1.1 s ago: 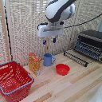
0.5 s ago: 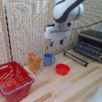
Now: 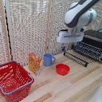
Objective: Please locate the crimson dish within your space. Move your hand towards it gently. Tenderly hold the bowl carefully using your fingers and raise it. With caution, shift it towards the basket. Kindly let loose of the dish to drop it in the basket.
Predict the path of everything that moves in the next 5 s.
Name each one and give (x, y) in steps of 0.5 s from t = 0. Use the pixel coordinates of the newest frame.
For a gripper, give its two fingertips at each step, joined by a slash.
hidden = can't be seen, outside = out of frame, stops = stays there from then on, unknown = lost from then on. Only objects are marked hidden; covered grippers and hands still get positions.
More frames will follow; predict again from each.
red plastic bowl: (63, 69) (63, 69) (63, 69) (63, 68) (63, 67) (64, 65) (64, 57) (58, 46) (48, 36) (37, 34) (23, 38)
gripper: (73, 48)/(64, 49) (77, 55)/(69, 55) (75, 63)/(67, 65) (74, 69)/(67, 71) (71, 69)/(68, 70) (70, 67)/(70, 67) (71, 57)/(71, 57) (65, 46)/(65, 46) (56, 37)/(55, 37) (44, 34)/(44, 34) (31, 38)/(31, 38)

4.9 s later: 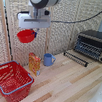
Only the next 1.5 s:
red plastic bowl: (26, 36) (13, 47) (9, 64) (11, 84)
gripper: (34, 37)/(34, 37) (21, 48)/(21, 48) (17, 63)/(17, 63) (21, 61)/(14, 62)

